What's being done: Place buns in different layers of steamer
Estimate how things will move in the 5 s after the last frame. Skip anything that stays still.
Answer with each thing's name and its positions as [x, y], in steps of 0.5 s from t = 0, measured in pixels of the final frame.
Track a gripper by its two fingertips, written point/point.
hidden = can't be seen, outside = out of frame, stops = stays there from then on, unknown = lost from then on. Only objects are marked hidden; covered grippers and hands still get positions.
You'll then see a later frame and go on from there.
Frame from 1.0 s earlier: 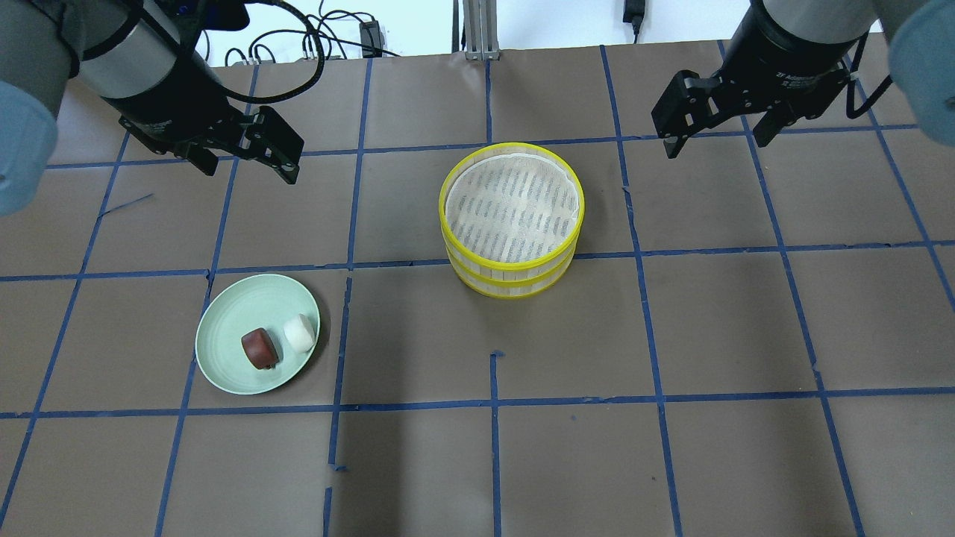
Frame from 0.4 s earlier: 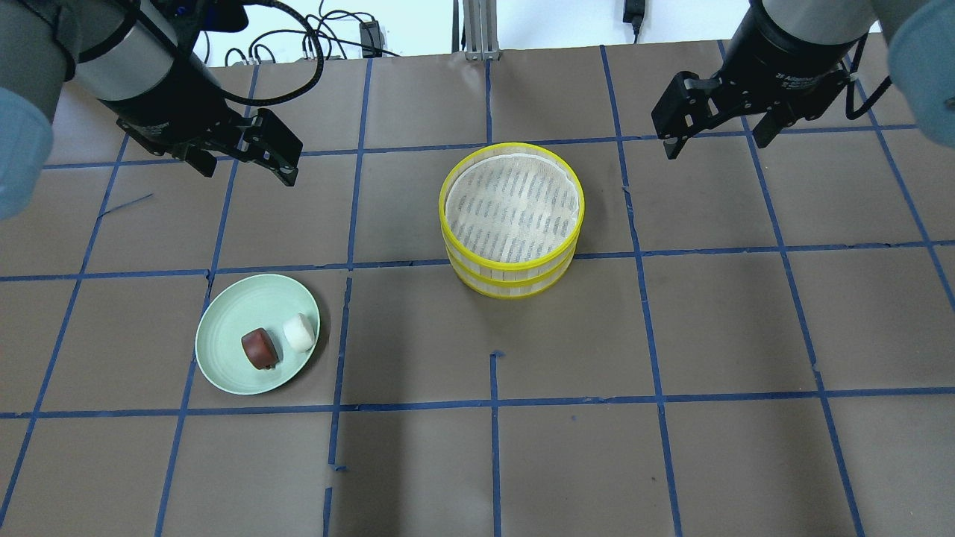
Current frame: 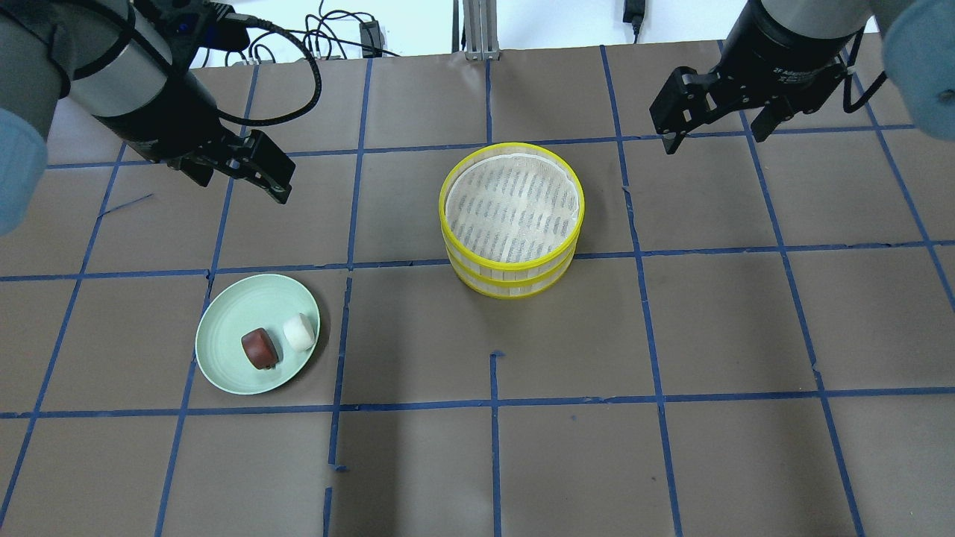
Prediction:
white bun: [298, 333] [298, 333] [298, 333] [299, 332] [305, 306] [311, 280] [347, 247] [443, 215] [489, 245] [485, 264] [485, 264]
yellow-rimmed steamer layer: [512, 212] [512, 212] [512, 212] [512, 212] [534, 209] [555, 206] [593, 207] [656, 216] [662, 221] [651, 216] [602, 203]
robot's left gripper: [215, 182]/[286, 197] [240, 253]/[299, 268] [267, 304]/[319, 318] [272, 324]/[320, 336] [285, 330]/[330, 340] [287, 324]/[300, 327] [336, 235]/[340, 235] [448, 207]/[451, 206] [490, 216]/[503, 209] [425, 216]/[475, 207] [276, 267]/[334, 275]
robot's right gripper: [669, 146]/[749, 136] [619, 144]/[687, 134] [580, 170]/[633, 164] [558, 194]/[601, 192] [577, 202]/[583, 202] [587, 196]/[592, 196] [661, 185]/[666, 184] [720, 186]/[725, 184] [723, 190]/[728, 188] [720, 185]/[725, 183] [667, 184]/[673, 183]

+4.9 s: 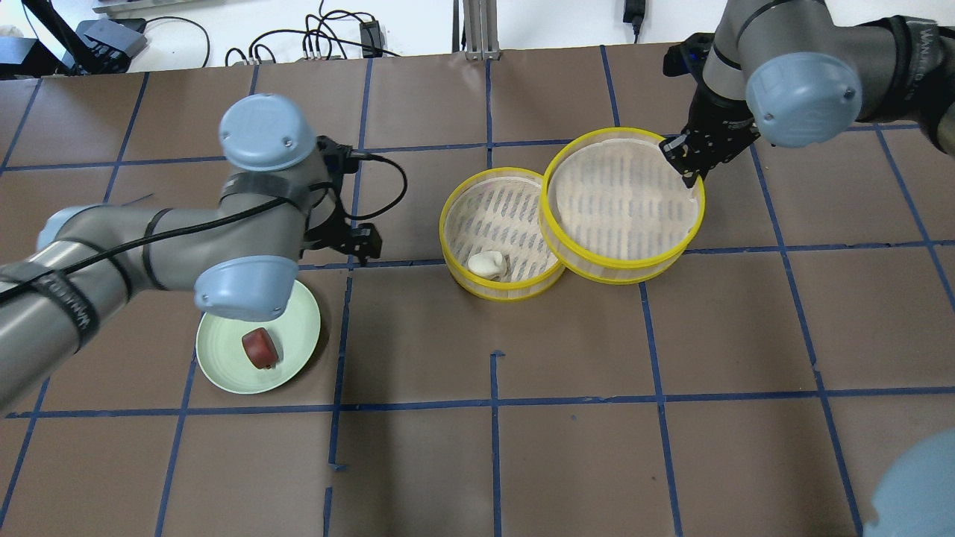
brown bun: [260, 348] [260, 348] [259, 347] [253, 339] [333, 289] [412, 240] [490, 191] [522, 199] [543, 203] stops
yellow-rimmed steamer layer: [622, 204] [533, 200] [506, 213] stops
robot's left gripper: [309, 252]/[367, 257] [217, 306]/[274, 313] [228, 330]/[279, 334] [246, 336]/[267, 337] [261, 241]/[270, 241] [374, 187]/[380, 187] [487, 188]/[499, 184] [476, 189]/[530, 172] [421, 170]/[479, 165] [291, 159]/[355, 159] [231, 183]/[307, 183]
robot's right gripper: [689, 182]/[695, 181] [595, 190]/[600, 189] [575, 205]/[580, 204] [574, 204]/[580, 203] [574, 206]/[581, 206] [570, 194]/[620, 191] [644, 157]/[712, 156] [663, 173]/[743, 167] [664, 198]/[740, 183] [663, 177]/[736, 161] [665, 165]/[744, 154]

